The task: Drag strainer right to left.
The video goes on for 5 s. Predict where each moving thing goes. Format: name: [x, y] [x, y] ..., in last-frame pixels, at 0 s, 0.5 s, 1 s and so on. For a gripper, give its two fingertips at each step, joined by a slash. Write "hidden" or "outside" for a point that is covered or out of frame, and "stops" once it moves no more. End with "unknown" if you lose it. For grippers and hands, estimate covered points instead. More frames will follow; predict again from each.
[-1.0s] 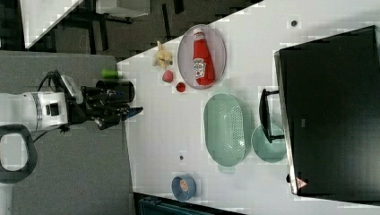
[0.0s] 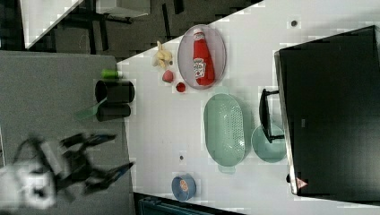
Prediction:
green oval strainer: [227, 129] [227, 129] [227, 129] [227, 128] [218, 127] [206, 130] [198, 133] [187, 132] [177, 131] [171, 130] [165, 130]
black robot gripper: [134, 163]/[116, 136] [212, 150]/[201, 127] [217, 142]/[210, 119] [223, 135]/[219, 111] [214, 135]/[211, 112] [200, 138]/[198, 116] [192, 139]/[190, 119] [184, 138]/[182, 118] [176, 137]/[175, 117] [170, 136]/[169, 116] [164, 135]/[163, 115]

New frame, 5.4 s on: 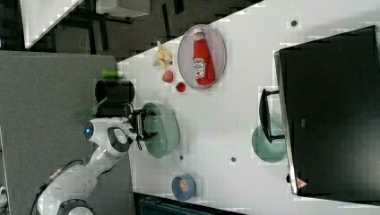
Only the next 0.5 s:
black robot gripper: [159, 134]/[157, 114] [145, 146]/[142, 127]

